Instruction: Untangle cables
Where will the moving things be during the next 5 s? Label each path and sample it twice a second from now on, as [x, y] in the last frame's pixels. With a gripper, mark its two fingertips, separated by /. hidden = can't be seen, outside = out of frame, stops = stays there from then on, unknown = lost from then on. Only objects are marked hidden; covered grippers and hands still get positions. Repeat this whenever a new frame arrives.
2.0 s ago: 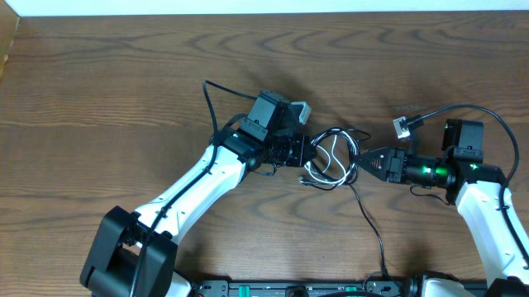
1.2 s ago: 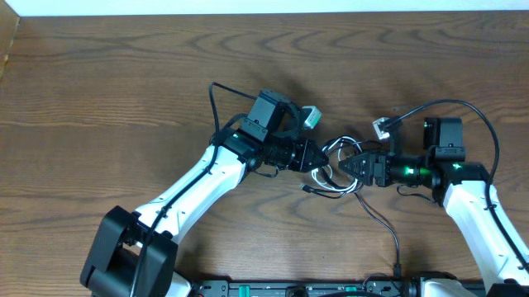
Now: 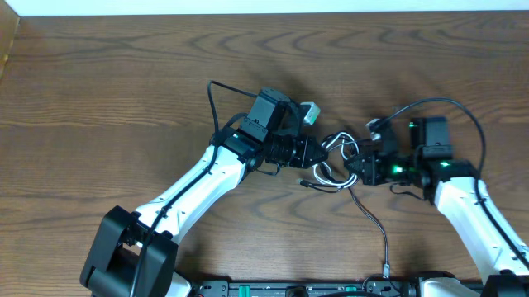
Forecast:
black cable: [341, 170] [327, 160] [321, 163] [328, 173] [335, 182] [341, 188] [339, 186] [336, 183] [335, 177] [348, 170] [347, 170]
white cable: [335, 163] [321, 149] [313, 152] [324, 165] [331, 176] [336, 186] [334, 186] [335, 182] [334, 173] [349, 168] [349, 168]
robot's left gripper: [327, 156]/[328, 156] [304, 143]/[305, 143] [300, 145]/[301, 145] [310, 158]/[311, 159] [318, 166]/[319, 167] [327, 174]/[327, 175] [324, 173]/[325, 174] [321, 170]/[321, 171] [320, 158]/[322, 158] [336, 155]/[337, 156] [338, 154]/[338, 154]
robot's right gripper: [346, 164]/[346, 164] [360, 165]/[360, 165] [361, 167]/[368, 164] [376, 142]/[388, 142] [353, 155]/[360, 153] [355, 157]/[363, 154] [358, 171]/[367, 169] [361, 155]/[379, 155] [378, 174]/[397, 185] [376, 164]/[392, 174] [367, 167]/[383, 176]

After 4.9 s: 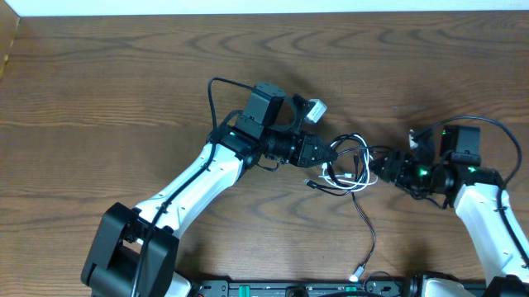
black cable: [348, 171] [341, 168] [335, 165] [328, 163] [325, 163] [323, 164] [323, 166] [323, 167] [325, 166] [333, 161] [334, 162]
white cable: [349, 168] [347, 164] [346, 161] [345, 157] [340, 154] [324, 163] [321, 166] [322, 168] [326, 168] [332, 164] [333, 164]
robot's left gripper: [336, 156]/[337, 156] [342, 153]/[342, 153] [314, 140]/[315, 140] [307, 145]/[307, 145] [306, 146]/[307, 146] [307, 146]/[307, 146] [306, 146]/[307, 146] [306, 146]/[307, 146] [310, 149]/[311, 149] [318, 143]/[319, 143] [319, 144]/[320, 144]
robot's right gripper: [371, 165]/[387, 175] [379, 166]/[392, 171] [420, 166]/[420, 166] [419, 155]/[419, 155] [400, 134]/[417, 136] [381, 133]/[417, 137] [380, 132]/[405, 140] [382, 152]/[384, 153] [355, 170]/[360, 170] stops

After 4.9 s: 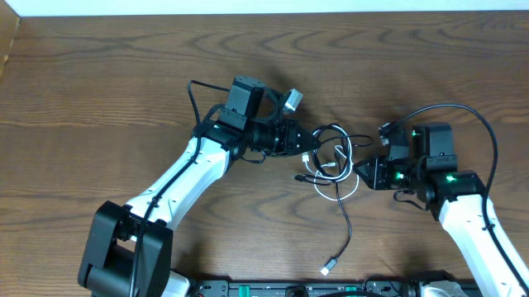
black cable: [335, 162] [332, 162] [330, 163] [324, 163] [326, 163] [329, 162] [337, 153] [336, 144] [334, 143] [333, 147] [326, 151]
white cable: [334, 164] [331, 164] [327, 163] [324, 164] [325, 166] [331, 166] [345, 153] [354, 143] [362, 143] [365, 145] [356, 154]
robot's left gripper: [319, 144]/[320, 144] [319, 144]/[320, 144] [319, 144]/[320, 144] [319, 144]/[320, 144] [319, 144]/[320, 144] [319, 144]/[320, 144] [314, 139]/[315, 139] [307, 134]/[308, 134] [306, 135]/[307, 135] [306, 136]/[307, 136] [303, 140]/[304, 140]
robot's right gripper: [355, 167]/[360, 167] [350, 170]/[354, 170] [343, 170]/[347, 170] [336, 171]/[342, 171] [335, 169]/[340, 169] [368, 175]/[376, 175] [403, 164]/[403, 164] [424, 165]/[424, 165] [442, 164]/[443, 165] [441, 160]/[441, 160] [459, 162]/[459, 162]

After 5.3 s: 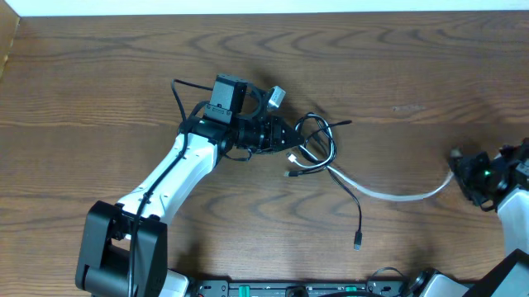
black cable: [321, 153] [328, 158] [340, 167] [347, 175] [344, 179] [336, 181] [336, 181] [336, 181] [336, 181] [336, 181] [336, 173]
white cable: [347, 163] [352, 172] [361, 181] [368, 188] [367, 189] [360, 186] [355, 177] [351, 171] stops
robot's left gripper: [303, 140]/[304, 140] [310, 145]/[310, 145] [325, 157]/[326, 157] [340, 167]/[340, 167] [341, 170]/[343, 171] [336, 172]/[341, 176] [299, 165]/[309, 166] [323, 182]/[332, 185] [328, 183]/[337, 188] [330, 179]/[337, 184] [336, 175]/[337, 176]
robot's right gripper: [453, 160]/[459, 174] [419, 147]/[438, 161] [361, 155]/[369, 148] [343, 153]/[353, 154] [345, 152]/[348, 153] [346, 152]/[348, 153] [352, 158]/[357, 161] [358, 171]/[359, 171] [356, 173]/[357, 173] [356, 173]/[357, 173] [347, 172]/[358, 174]

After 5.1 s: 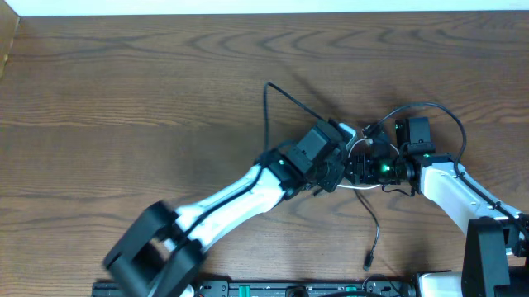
black cable: [336, 172] [323, 163] [312, 173] [314, 163] [320, 145] [321, 145] [322, 145] [324, 149] [329, 158] [334, 166] [336, 166]
white cable: [351, 166] [341, 167] [331, 181] [334, 174] [336, 162] [334, 160] [333, 159] [334, 160] [338, 166] [341, 170] [343, 168]
robot's left gripper: [341, 166]/[342, 167] [331, 160]/[332, 161] [316, 173]/[317, 174] [324, 156]/[325, 157] [324, 138]/[333, 144] [294, 125]/[315, 134] [279, 125]/[298, 126] [284, 139]/[293, 140] [289, 161]/[298, 162] [294, 168]/[303, 169] [286, 172]/[295, 173]
robot's right gripper: [340, 170]/[353, 171] [330, 172]/[341, 170] [343, 176]/[356, 177] [335, 174]/[342, 176] [339, 175]/[345, 177] [340, 165]/[348, 168] [336, 155]/[346, 156] [334, 149]/[347, 149] [331, 151]/[345, 150] [345, 161]/[360, 161] [351, 163]/[366, 161]

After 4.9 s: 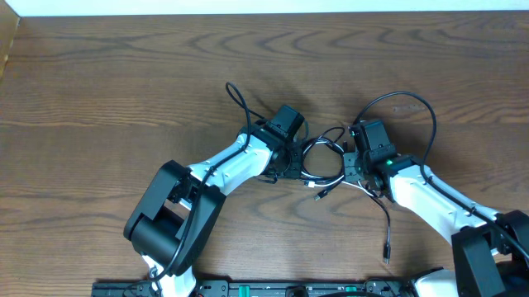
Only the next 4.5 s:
black cable: [336, 167] [340, 158] stops
white cable: [342, 171] [345, 158] [345, 161] [343, 163] [344, 162] stops
robot's left gripper: [287, 172]/[296, 173] [269, 173]/[278, 174] [268, 168]/[282, 172] [287, 161]/[302, 164] [292, 167]/[307, 171] [301, 158]/[316, 162] stops
robot's right gripper: [349, 161]/[364, 160] [359, 154]/[374, 153] [356, 159]/[368, 157] [355, 154]/[372, 153] [352, 162]/[365, 161] [348, 157]/[362, 156] [351, 158]/[365, 157] [353, 156]/[368, 154] [356, 151]/[371, 150] [352, 148]/[368, 146]

